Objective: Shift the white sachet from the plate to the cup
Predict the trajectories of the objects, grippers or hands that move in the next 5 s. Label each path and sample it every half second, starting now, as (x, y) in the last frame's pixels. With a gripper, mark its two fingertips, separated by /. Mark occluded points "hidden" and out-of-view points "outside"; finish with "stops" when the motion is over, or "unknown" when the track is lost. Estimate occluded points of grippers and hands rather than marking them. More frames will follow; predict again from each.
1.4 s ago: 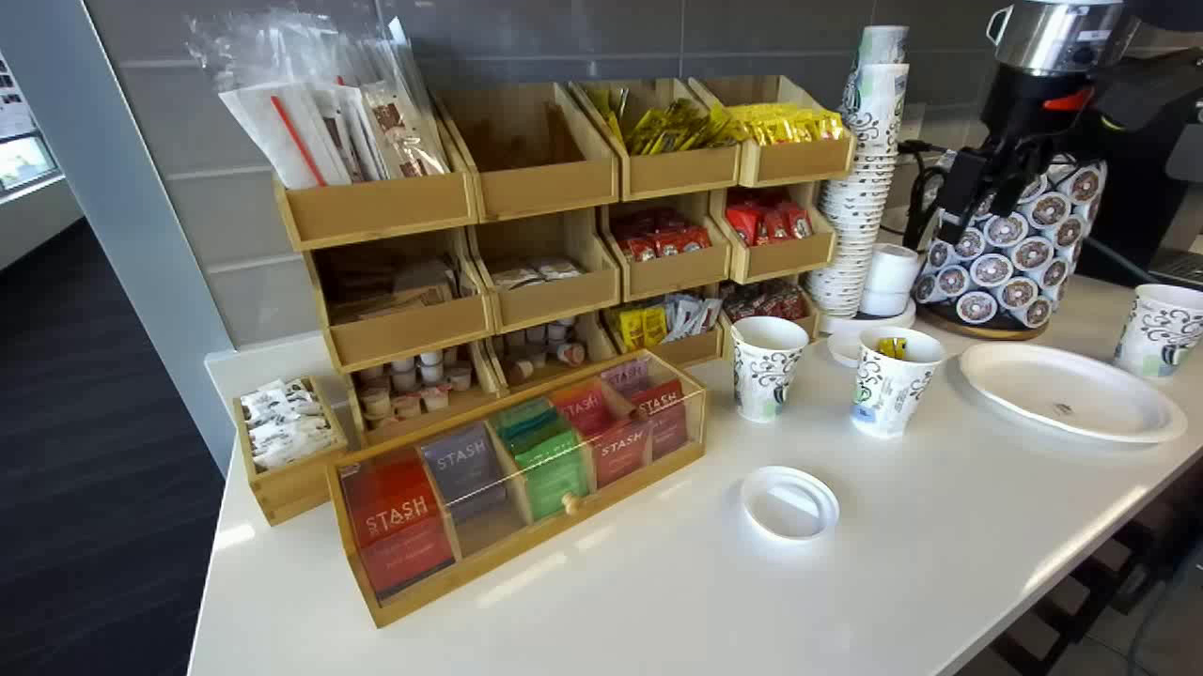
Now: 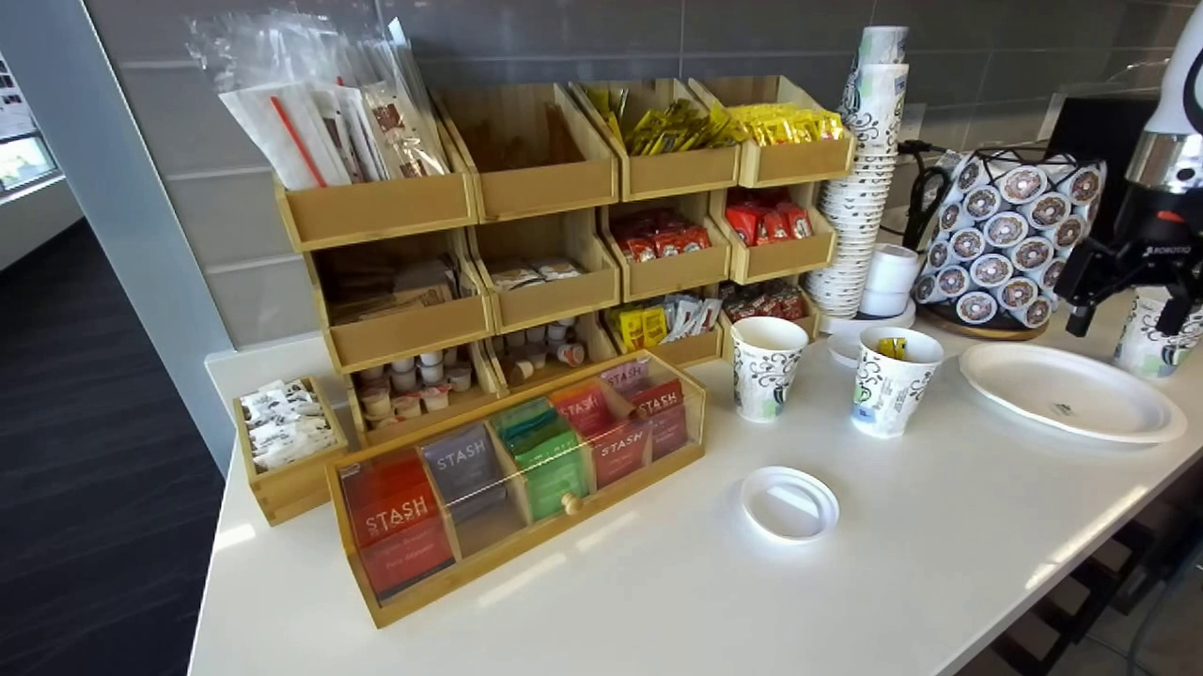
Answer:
small white sachet: (1062, 407) (1062, 407) (1062, 407) (1059, 406) (1049, 402) (1049, 402) (1047, 388) (1045, 373) (1039, 335) (1022, 289) (988, 268)
white paper plate: (1071, 392) (1071, 392) (1071, 392) (1066, 391) (1047, 385) stops
gripper: (1161, 328)/(1078, 331) (1139, 381)/(1058, 377) (1110, 408)/(1052, 404) (1091, 413)/(1047, 408) (1071, 408)/(1047, 405) (1060, 407)/(1051, 406) (1053, 405)/(1052, 405) (1055, 373)/(1055, 373) (1054, 334)/(1053, 334) (1040, 283)/(1040, 283) (998, 258)/(998, 258)

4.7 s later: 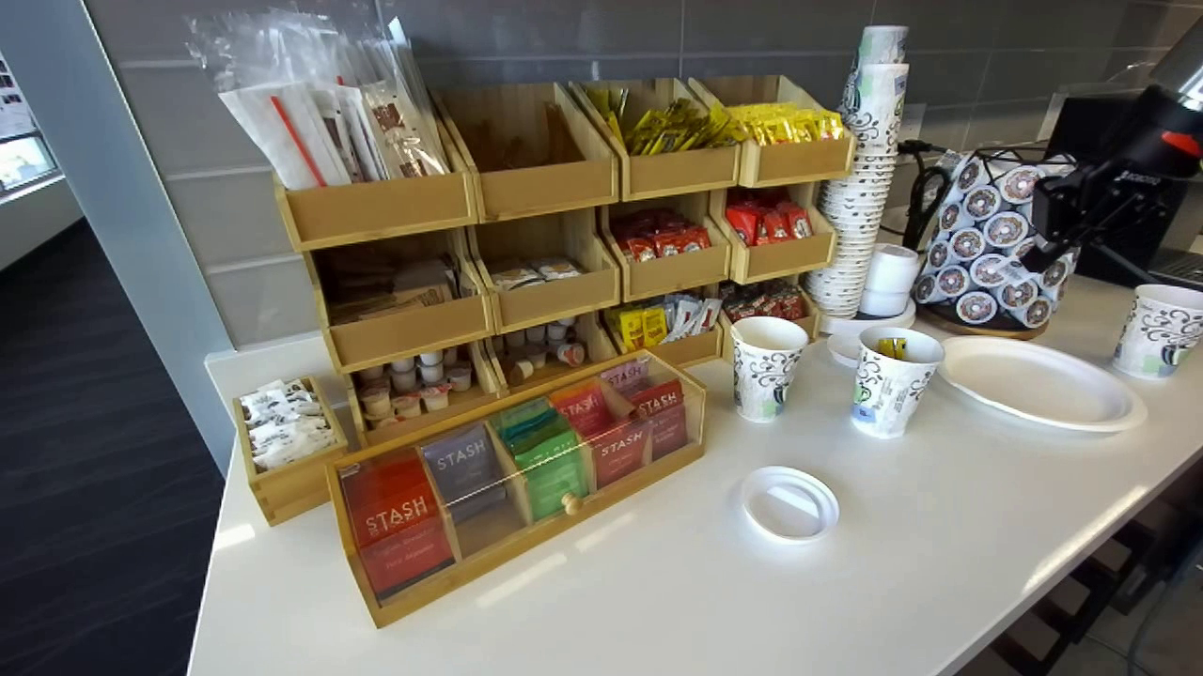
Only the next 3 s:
small white sachet: (1015, 272) (976, 268) (960, 291) (943, 309) hidden hidden hidden
gripper: (1029, 268)/(1028, 268) (989, 260)/(988, 260) (974, 284)/(974, 284) (956, 304)/(955, 304) (949, 323)/(922, 322) (1007, 301)/(928, 306) (1103, 235)/(1003, 254)

